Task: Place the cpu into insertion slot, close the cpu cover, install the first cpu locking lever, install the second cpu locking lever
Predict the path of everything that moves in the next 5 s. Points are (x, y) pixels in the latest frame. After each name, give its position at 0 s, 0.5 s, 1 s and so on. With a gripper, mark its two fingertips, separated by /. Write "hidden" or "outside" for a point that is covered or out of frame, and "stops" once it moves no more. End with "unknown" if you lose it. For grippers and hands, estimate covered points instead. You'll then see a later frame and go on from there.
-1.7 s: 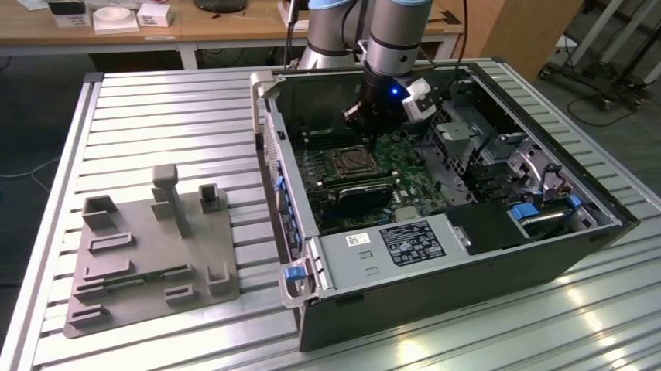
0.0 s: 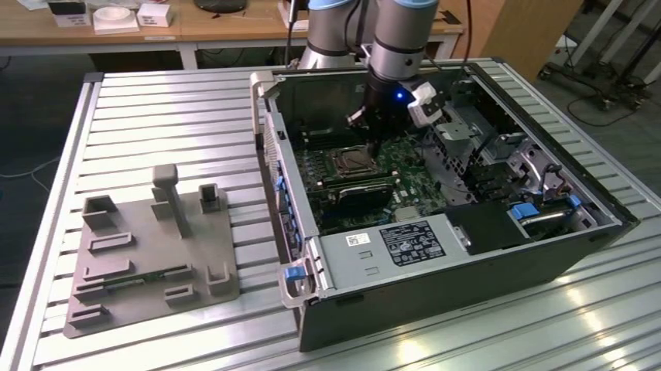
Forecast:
gripper: (372, 155)/(372, 155) (374, 158)/(374, 158) (375, 161)/(375, 161) (375, 162)/(375, 162) (375, 162)/(375, 162) (375, 162)/(375, 162) (374, 163)/(374, 163) (371, 164)/(371, 164) (372, 166)/(372, 166) (370, 167)/(369, 167) (366, 168)/(366, 168)

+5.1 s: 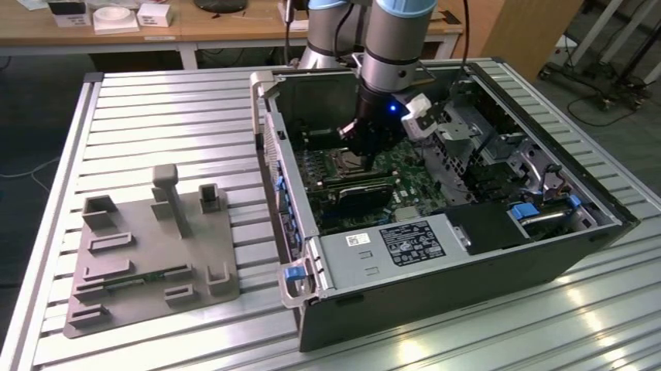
gripper: (365, 168)/(365, 168) (360, 169)/(360, 169) (356, 170)/(356, 170) (352, 172)/(352, 172) (348, 173)/(347, 173) (344, 175)/(344, 175) stops

